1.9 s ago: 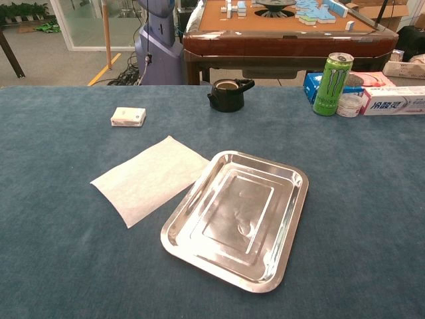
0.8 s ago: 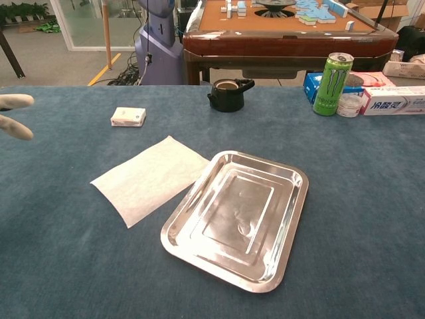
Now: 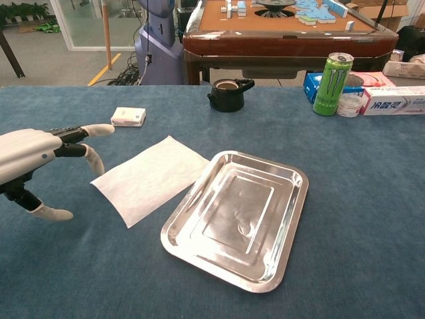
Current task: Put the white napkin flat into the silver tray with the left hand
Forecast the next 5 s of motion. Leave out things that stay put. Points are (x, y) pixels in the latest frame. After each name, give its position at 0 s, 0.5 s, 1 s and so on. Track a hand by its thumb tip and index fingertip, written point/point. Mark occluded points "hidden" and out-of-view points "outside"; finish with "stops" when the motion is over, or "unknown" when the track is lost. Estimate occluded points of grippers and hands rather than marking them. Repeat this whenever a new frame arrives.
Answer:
white napkin: (150, 179) (150, 179) (150, 179) (150, 179) (151, 179) (151, 179) (154, 175) (156, 172) (159, 156) (167, 137) (169, 128)
white five-fingered robot hand: (71, 216)/(101, 173) (99, 215)/(124, 177) (103, 214)/(123, 182) (107, 209)/(122, 183) (107, 208)/(120, 185) (112, 208)/(124, 188) (121, 203)/(128, 191) (123, 194)/(127, 189) (129, 164)/(133, 159) (136, 124)/(138, 119) (155, 97)/(156, 92)

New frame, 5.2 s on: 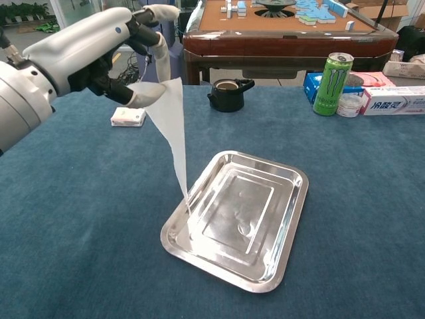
white napkin: (169, 126) (209, 133) (194, 156) (186, 177) (192, 197) (185, 214) (191, 218) (210, 214) (225, 211) (232, 210) (219, 206)
white five-fingered robot hand: (163, 87)/(165, 82) (193, 73)/(195, 68) (166, 116)/(167, 111) (142, 156)/(144, 152) (134, 182)/(137, 178) (125, 201)/(129, 198) (136, 211)/(139, 208) (159, 216)/(162, 213) (174, 219)/(177, 215) (182, 219)/(185, 217) (176, 219)/(178, 215)

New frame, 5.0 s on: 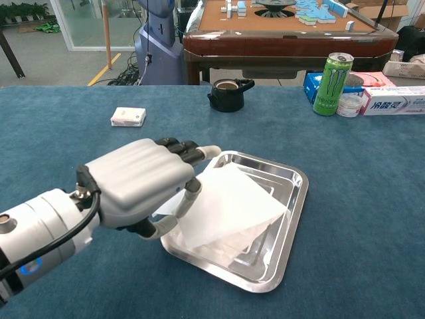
white napkin: (219, 206) (227, 216) (231, 207) (232, 204) (232, 204) (232, 204) (231, 205) (229, 207) (227, 208) (231, 211) (234, 211)
white five-fingered robot hand: (176, 219)/(178, 215) (179, 235)/(182, 231) (184, 234)/(200, 220) (178, 239)/(207, 206) (168, 230)/(205, 200) (167, 230)/(205, 206) (167, 237)/(205, 216) (167, 244)/(202, 224) (167, 249)/(202, 229) (173, 257)/(209, 236) (182, 257)/(222, 233)

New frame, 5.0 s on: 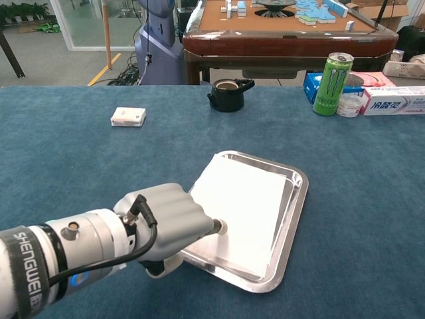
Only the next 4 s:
white five-fingered robot hand: (182, 257)/(222, 233) (184, 254)/(227, 227) (177, 233)/(216, 206) (177, 234)/(215, 210) (179, 238)/(216, 214) (179, 233)/(216, 208) (147, 201)/(187, 173) (71, 156)/(109, 121) (0, 153)/(18, 114)

